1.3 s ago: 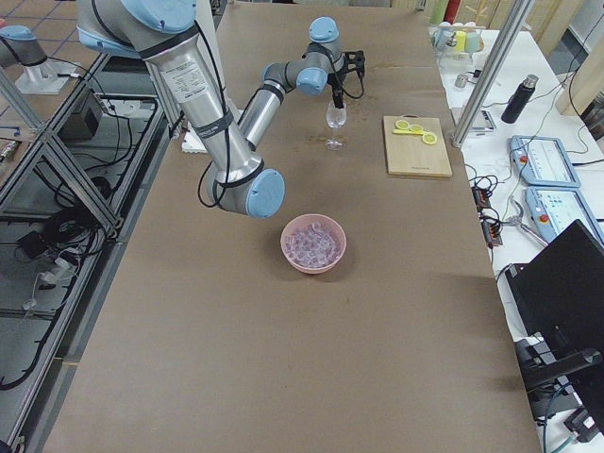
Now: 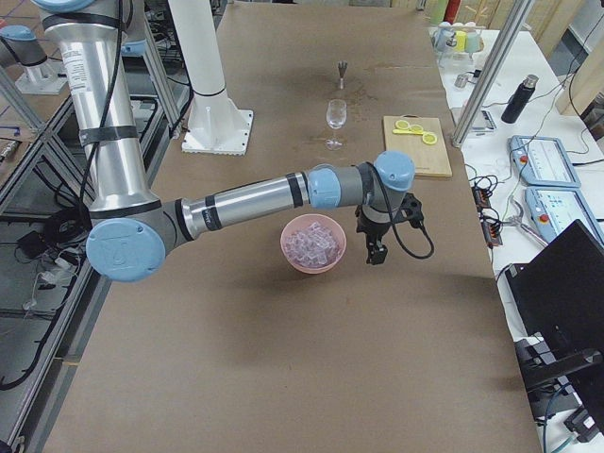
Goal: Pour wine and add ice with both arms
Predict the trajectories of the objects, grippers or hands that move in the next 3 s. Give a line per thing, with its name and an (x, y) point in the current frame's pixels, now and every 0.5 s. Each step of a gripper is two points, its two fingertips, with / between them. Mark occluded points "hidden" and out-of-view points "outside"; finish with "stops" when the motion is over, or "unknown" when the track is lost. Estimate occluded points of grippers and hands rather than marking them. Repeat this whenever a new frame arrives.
robot's right gripper: (360, 232)/(370, 260) (347, 283)/(355, 316) (347, 290)/(354, 324) (343, 296)/(347, 332) stops

